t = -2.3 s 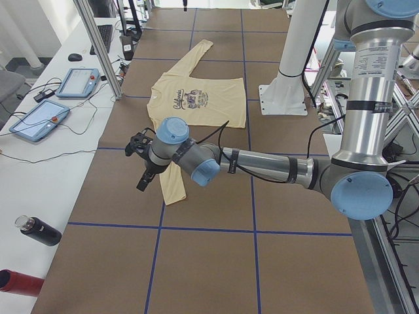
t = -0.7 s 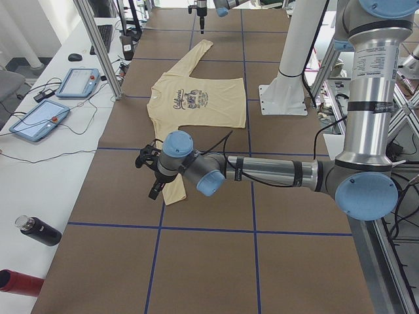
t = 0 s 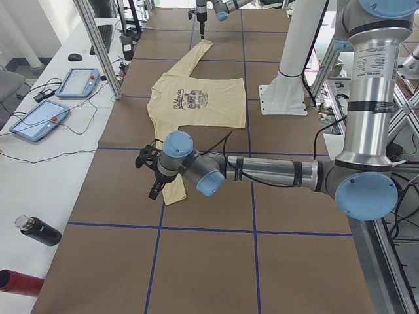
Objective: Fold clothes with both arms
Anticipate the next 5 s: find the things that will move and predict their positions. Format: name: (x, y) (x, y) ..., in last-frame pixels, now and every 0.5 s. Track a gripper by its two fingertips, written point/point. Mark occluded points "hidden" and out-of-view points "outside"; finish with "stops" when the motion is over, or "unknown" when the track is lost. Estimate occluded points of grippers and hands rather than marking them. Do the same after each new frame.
robot's left gripper: (154, 195)/(165, 177) (154, 195)/(165, 177) (154, 194)/(165, 176) (154, 194)/(165, 176) (153, 193)/(165, 175) (151, 191)/(164, 173) (151, 190)/(163, 173) (151, 189)/(164, 172) (154, 187)/(166, 170) (159, 188)/(169, 171) (165, 191)/(173, 174)
robot's right gripper: (202, 40)/(203, 35) (202, 41)/(203, 36) (203, 43)/(204, 38) (203, 43)/(204, 41) (200, 41)/(200, 41) (188, 48)/(188, 48) (176, 74)/(176, 74) (168, 94)/(168, 94) (166, 104)/(167, 104) (163, 107)/(165, 106) (159, 104)/(168, 101)

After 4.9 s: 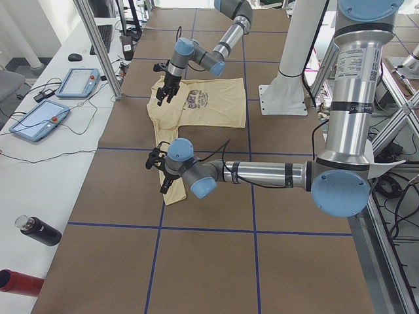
robot's left gripper: (165, 190)/(173, 173) (163, 196)/(170, 182) (158, 201)/(164, 187) (159, 207)/(164, 196) (161, 208)/(166, 197) (163, 207)/(167, 197) (165, 207)/(168, 199) (166, 206)/(168, 201) (170, 189)/(170, 189) (165, 136)/(165, 135) (178, 86)/(178, 86)
robot's right gripper: (160, 105)/(168, 103) (161, 90)/(171, 86) (164, 75)/(172, 72) (164, 71)/(172, 68) (165, 70)/(173, 67) (165, 70)/(173, 67) (165, 70)/(173, 68) (166, 70)/(173, 68) (166, 70)/(174, 67) (172, 60)/(176, 56) (176, 50)/(178, 45)

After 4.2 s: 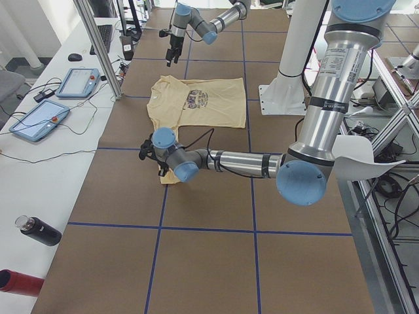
yellow long-sleeve shirt: (192, 109) (193, 106) (193, 103) stops
robot's left gripper: (167, 168)/(167, 168) (172, 110)/(172, 110) (179, 71)/(179, 70) (183, 62)/(183, 62) (182, 64)/(179, 54) (187, 79)/(185, 67) (187, 82)/(186, 71) (187, 83)/(186, 71) stops
robot's right gripper: (169, 67)/(175, 64) (174, 55)/(177, 51) (178, 49)/(180, 43) (180, 49)/(182, 43) (185, 52)/(188, 46) (210, 68)/(215, 64) (232, 76)/(238, 72) (236, 80)/(242, 76) (238, 81)/(243, 77) (241, 81)/(243, 80) (243, 78)/(243, 78)

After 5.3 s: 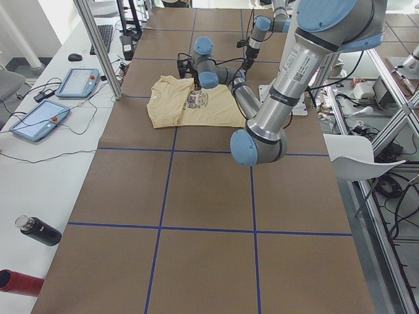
yellow long-sleeve shirt: (196, 101) (196, 101) (196, 101) (196, 101) (196, 101) (196, 101) (196, 101) (196, 101) (193, 101) (187, 101) (179, 101)
robot's left gripper: (197, 90)/(194, 79) (219, 103)/(215, 92) (229, 116)/(224, 107) (233, 122)/(228, 113) (239, 124)/(235, 116) (243, 127)/(239, 120) (245, 128)/(240, 122) (244, 123)/(244, 123) (240, 113)/(240, 113) (197, 108)/(197, 108) (176, 110)/(176, 110)
robot's right gripper: (243, 75)/(243, 75) (243, 75)/(244, 75) (243, 75)/(244, 75) (243, 75)/(244, 75) (244, 75)/(244, 75) (244, 75)/(244, 75) (244, 75)/(244, 75) (244, 75)/(244, 75) (238, 72)/(238, 72) (208, 71)/(208, 71) (182, 68)/(182, 68)

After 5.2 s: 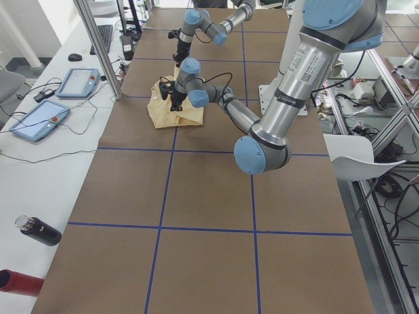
yellow long-sleeve shirt: (177, 101) (176, 101) (175, 101) (174, 101) (174, 101) (174, 101) (174, 101) (177, 100) (182, 98) (188, 96) (197, 93)
robot's left gripper: (172, 111)/(172, 110) (161, 114)/(161, 114) (152, 121)/(152, 120) (151, 122)/(151, 122) (146, 123)/(146, 118) (145, 123)/(145, 118) (146, 123)/(145, 118) (146, 124)/(146, 119) (146, 124)/(146, 119) (147, 123)/(147, 118) (159, 116)/(158, 110)
robot's right gripper: (177, 67)/(178, 67) (169, 70)/(169, 70) (164, 73)/(164, 72) (163, 75)/(163, 75) (157, 73)/(163, 69) (173, 71)/(180, 68) (187, 77)/(194, 73) (193, 82)/(200, 78) (193, 80)/(195, 79) (198, 75)/(199, 75) (234, 71)/(234, 71)

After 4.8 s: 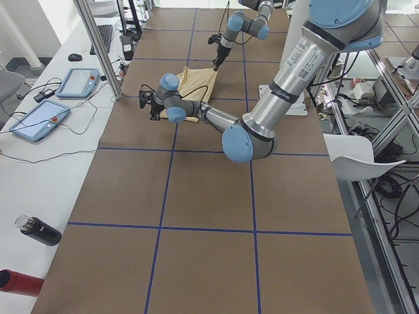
yellow long-sleeve shirt: (191, 94) (204, 92) (218, 90) (220, 90) (219, 90) (219, 90) (219, 90) (217, 91) (208, 98) (198, 110) (198, 110)
robot's left gripper: (152, 120)/(152, 114) (165, 111)/(164, 105) (190, 104)/(188, 98) (209, 110)/(206, 104) (216, 116)/(214, 110) (217, 116)/(215, 111) (217, 116)/(216, 112) (214, 114)/(214, 114) (183, 117)/(183, 117) (158, 120)/(158, 119) (156, 117)/(155, 112)
robot's right gripper: (216, 71)/(216, 71) (250, 71)/(250, 70) (244, 67)/(249, 63) (228, 61)/(234, 56) (219, 64)/(226, 59) (218, 64)/(225, 59) (217, 64)/(224, 59) (217, 64)/(224, 59) (217, 66)/(224, 61) (223, 75)/(230, 70) (224, 88)/(234, 86)

